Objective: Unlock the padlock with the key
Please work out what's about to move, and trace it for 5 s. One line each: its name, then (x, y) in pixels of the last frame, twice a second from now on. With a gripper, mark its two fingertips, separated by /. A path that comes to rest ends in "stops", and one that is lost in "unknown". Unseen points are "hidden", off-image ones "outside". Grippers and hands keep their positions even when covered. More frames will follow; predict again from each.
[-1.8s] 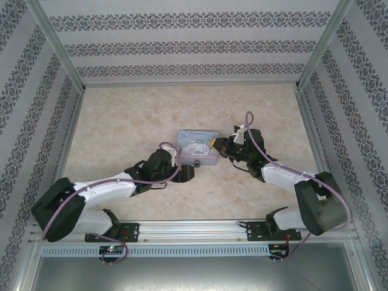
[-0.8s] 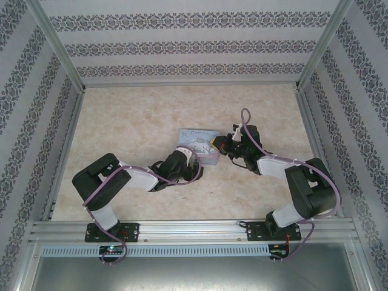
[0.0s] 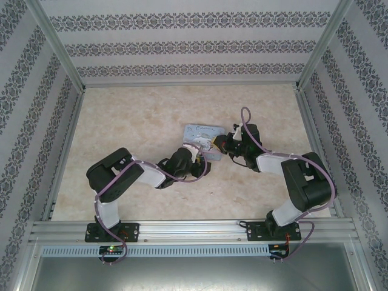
blue cartoon tin box: (203, 142) (203, 141) (203, 141) (204, 141) (204, 140) (204, 140) (203, 140) (203, 140) (203, 140) (202, 139) (195, 139)
robot's left gripper: (200, 160)/(210, 164) (204, 159)/(214, 163) (202, 157)/(211, 158) (203, 157)/(211, 157) (203, 157)/(210, 157) (204, 157)/(210, 156) (203, 156)/(208, 156) (202, 157)/(206, 157) (203, 157)/(205, 157) (203, 156)/(204, 156) (191, 155)/(192, 155)
robot's right gripper: (213, 141)/(213, 141) (213, 140)/(213, 140) (213, 139)/(213, 139) (213, 139)/(213, 139) (213, 139)/(213, 139) (213, 139)/(213, 139) (213, 138)/(213, 139) (213, 138)/(213, 139) (213, 138)/(213, 139) (215, 133)/(216, 133) (210, 162)/(210, 162)

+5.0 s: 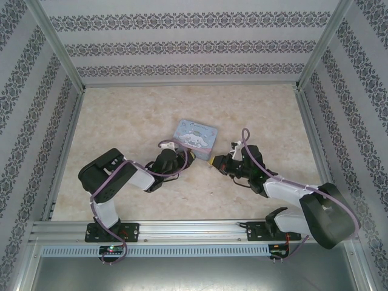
small blue padlock: (192, 155) (195, 154) (197, 154) (198, 153) (199, 153) (199, 153) (198, 152) (198, 152) (198, 150) (197, 149) (196, 147)
small silver key: hidden hidden hidden (204, 158) (205, 157) (204, 156) (204, 155) (204, 155) (203, 153) (202, 151) (201, 150)
robot's left gripper: (191, 155)/(192, 155) (193, 157)/(194, 156) (196, 156)/(196, 155) (197, 153)/(197, 152) (197, 153)/(198, 152) (197, 153)/(197, 152) (197, 152)/(197, 152) (197, 152)/(197, 151) (196, 151)/(196, 150) (196, 149)/(196, 149) (195, 147)/(195, 147)
robot's right gripper: (210, 161)/(210, 161) (209, 167)/(209, 167) (208, 163)/(208, 163) (208, 161)/(209, 162) (207, 157)/(207, 157) (206, 155)/(206, 155) (205, 155)/(205, 155) (205, 153)/(205, 153) (205, 151)/(205, 151) (203, 149)/(203, 149) (201, 146)/(202, 146)

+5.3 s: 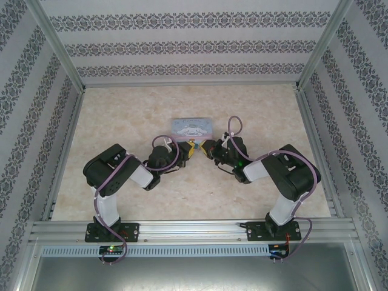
blue cartoon tin box: (192, 134) (192, 136) (194, 139) (195, 141) stops
small blue padlock: (196, 146) (196, 150) (197, 155) hidden hidden hidden hidden hidden (198, 158) stops
small silver key: (199, 150) (199, 155) (201, 159) hidden hidden hidden hidden hidden (202, 161) hidden hidden
robot's left gripper: (194, 146)/(194, 146) (195, 151)/(195, 150) (195, 155)/(195, 155) stops
robot's right gripper: (200, 144)/(200, 145) (198, 145)/(200, 150) (207, 147)/(211, 157) (204, 153)/(211, 155) (201, 165)/(208, 162) (201, 165)/(207, 161) (203, 161)/(203, 161) (201, 158)/(205, 157) (203, 159)/(210, 155) (202, 166)/(207, 162) (201, 162)/(205, 159)

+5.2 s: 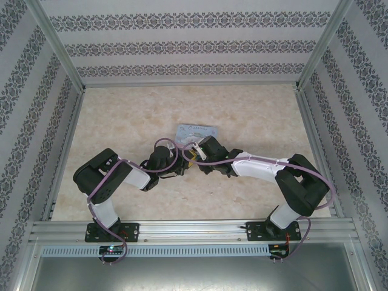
small silver key: hidden (202, 158) (202, 159) hidden hidden hidden hidden hidden hidden hidden (195, 169)
robot's left gripper: (195, 157)/(196, 156) (195, 156)/(195, 156) (196, 155)/(197, 154) (195, 159)/(196, 158) (195, 159)/(195, 159) (195, 160)/(195, 159) (194, 160)/(195, 159) (194, 159)/(194, 159) (194, 158)/(194, 157) (193, 162)/(194, 159) (184, 163)/(191, 155)
robot's right gripper: (201, 162)/(204, 160) (202, 161)/(202, 161) (202, 157)/(205, 156) (200, 157)/(205, 154) (198, 162)/(202, 159) (197, 164)/(201, 161) (198, 164)/(201, 161) (198, 163)/(200, 161) (194, 165)/(200, 160) (199, 168)/(209, 165) (196, 167)/(206, 166)

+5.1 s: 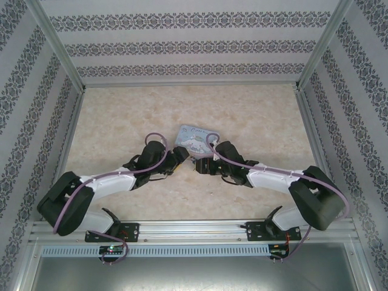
blue cartoon tin box: (196, 144) (194, 138) (193, 137) stops
small blue padlock: (194, 161) (196, 158) (196, 158) (195, 158) (196, 158) (196, 158) (196, 157) (196, 156) (201, 153) (206, 147) (210, 146)
small silver key: (195, 169) (197, 165) (197, 165) (195, 166) (194, 165) (193, 164) (193, 164) (193, 163) (197, 160) (202, 152) (205, 151)
robot's left gripper: (181, 163)/(189, 154) (169, 160)/(181, 152) (169, 144)/(183, 137) (169, 148)/(184, 142) (170, 149)/(184, 142) (163, 149)/(180, 144) (163, 146)/(181, 144) (165, 147)/(183, 144) (168, 146)/(185, 144) (171, 146)/(187, 143) (171, 145)/(187, 143)
robot's right gripper: (197, 165)/(207, 165) (201, 147)/(210, 149) (200, 156)/(207, 157) (194, 158)/(200, 158) (198, 156)/(198, 156) (198, 156)/(198, 156) (199, 156)/(199, 156) (199, 155)/(200, 155) (204, 151)/(204, 151) (209, 145)/(209, 146) (213, 145)/(213, 145)

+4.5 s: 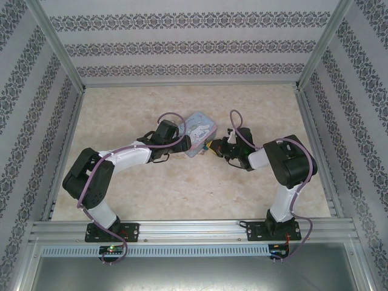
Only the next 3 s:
small blue padlock: (206, 147) (210, 146) (215, 154) (220, 162) (222, 165) stops
small silver key: (202, 152) (205, 151) (216, 156) (227, 162) (231, 164) stops
robot's left gripper: (171, 146)/(187, 143) (171, 145)/(187, 143) (169, 147)/(186, 145) (161, 147)/(180, 145) (136, 136)/(158, 132) (105, 134)/(130, 130) (105, 139)/(127, 137)
robot's right gripper: (209, 145)/(209, 146) (213, 145)/(213, 145) (220, 155)/(220, 155) (230, 164)/(235, 171) (245, 139)/(260, 151) (260, 126)/(281, 135) (259, 130)/(280, 134)

